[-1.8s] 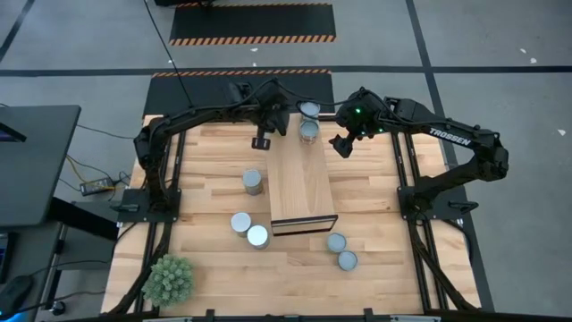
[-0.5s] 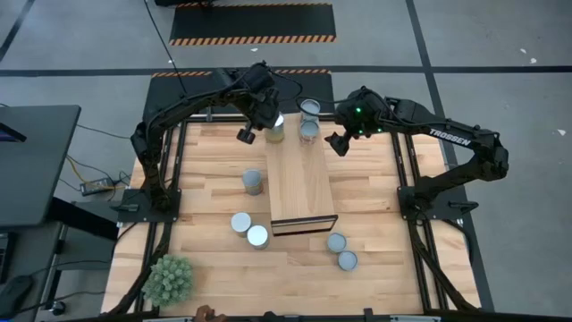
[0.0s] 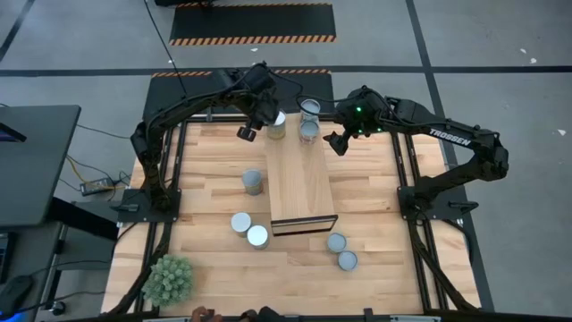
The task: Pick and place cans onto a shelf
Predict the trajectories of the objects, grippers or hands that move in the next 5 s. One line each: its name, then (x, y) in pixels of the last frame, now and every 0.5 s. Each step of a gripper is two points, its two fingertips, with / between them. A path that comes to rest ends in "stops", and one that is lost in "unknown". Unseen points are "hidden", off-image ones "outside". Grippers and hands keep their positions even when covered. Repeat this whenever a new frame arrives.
robot's left gripper: (270, 118)/(267, 126) (271, 113)/(268, 122) (261, 105)/(261, 115) (245, 143)/(247, 152) (240, 180)/(240, 188) (226, 184)/(229, 196) (218, 177)/(223, 194) (232, 165)/(237, 182) (239, 174)/(243, 187) stops
robot's right gripper: (323, 138)/(333, 123) (323, 139)/(333, 123) (324, 140)/(333, 124) (324, 140)/(334, 125) (323, 146)/(333, 131) (323, 155)/(333, 139) (324, 157)/(334, 141) stops

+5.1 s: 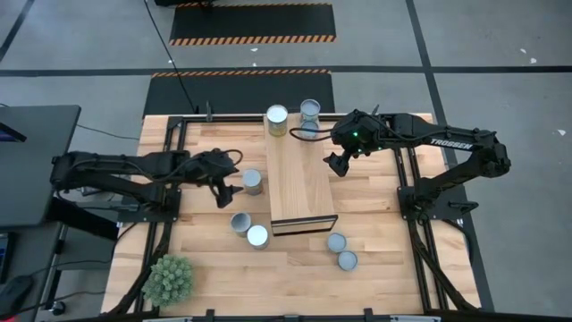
blue and orange can: (253, 182) (253, 182) (253, 182) (253, 182) (253, 182) (253, 182) (253, 182) (253, 183) (254, 183) (251, 182) (245, 173)
robot's left gripper: (239, 171)/(244, 188) (245, 169)/(251, 185) (245, 157)/(253, 172) (243, 159)/(252, 172) (238, 161)/(251, 175) (242, 164)/(248, 183) (248, 168)/(250, 187) (251, 168)/(254, 188) (251, 173)/(254, 193) (251, 175)/(254, 191) (238, 166)/(243, 181)

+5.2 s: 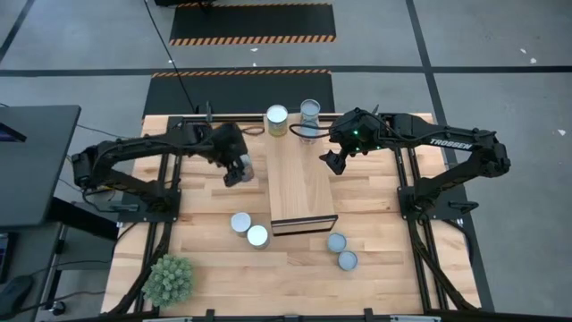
blue and orange can: (243, 167) (246, 151) (252, 139) (270, 145) (278, 148) (281, 148) (281, 152) (274, 149) (274, 149) (274, 148) (273, 145)
robot's left gripper: (239, 158)/(244, 173) (239, 136)/(246, 151) (242, 127)/(250, 142) (264, 136)/(272, 150) (272, 138)/(279, 154) (275, 138)/(281, 155) (273, 141)/(281, 160) (268, 137)/(276, 157) (267, 137)/(276, 157) (267, 136)/(276, 156) (268, 131)/(278, 150)

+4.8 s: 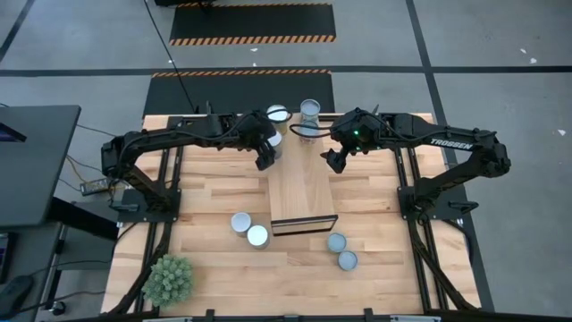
robot's left gripper: (265, 132)/(275, 152) (270, 129)/(281, 148) (272, 128)/(283, 147) (275, 123)/(286, 142) (284, 121)/(294, 141) (259, 121)/(267, 140) (249, 135)/(258, 150) (255, 131)/(266, 144) (262, 149)/(269, 163) (248, 193)/(250, 207) (244, 206)/(247, 222)
robot's right gripper: (321, 155)/(331, 139) (321, 155)/(331, 139) (321, 155)/(331, 139) (319, 154)/(330, 138) (319, 154)/(330, 138) (320, 155)/(331, 138) (320, 155)/(331, 138) (319, 153)/(329, 137) (319, 153)/(329, 137) (319, 154)/(329, 137) (318, 168)/(326, 150)

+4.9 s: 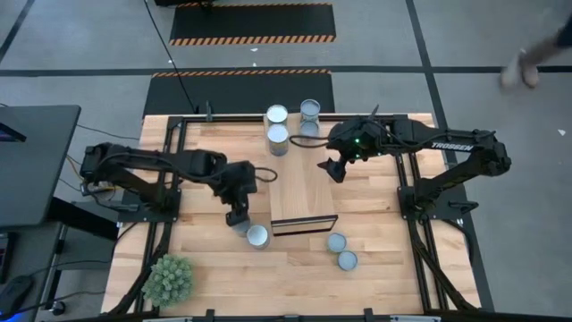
robot's left gripper: (245, 203)/(248, 219) (242, 213)/(250, 227) (235, 217)/(242, 234) (239, 209)/(244, 228) (242, 208)/(249, 225) (241, 219)/(242, 238) (241, 217)/(244, 235) (231, 212)/(237, 229) (230, 208)/(236, 226) stops
robot's right gripper: (318, 165)/(327, 148) (326, 203)/(330, 181) (333, 219)/(336, 194) (332, 212)/(336, 188) (331, 212)/(336, 188) (344, 223)/(347, 198) (359, 250)/(360, 226) (359, 264)/(358, 242) (341, 258)/(344, 236) (337, 253)/(340, 232) (339, 244)/(344, 224)

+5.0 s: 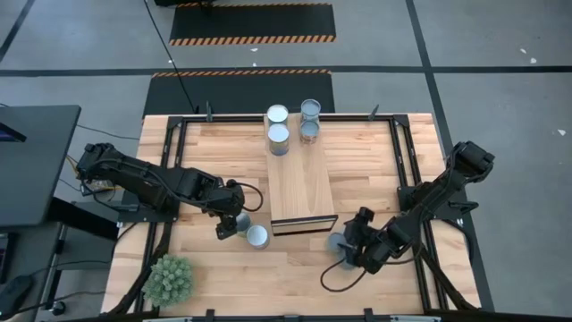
short green can: (337, 242) (345, 224) (351, 220) (352, 219) (351, 220) (352, 214) (353, 199) (342, 168) (322, 152) (311, 149) (309, 148)
robot's right gripper: (339, 244)/(344, 224) (349, 223)/(356, 205) (355, 222)/(361, 204) (352, 229)/(355, 206) (347, 227)/(351, 204) (345, 228)/(349, 208) (347, 212)/(353, 198) (333, 169)/(344, 157) (313, 155)/(325, 145) (303, 156)/(316, 145) (300, 158)/(316, 145)

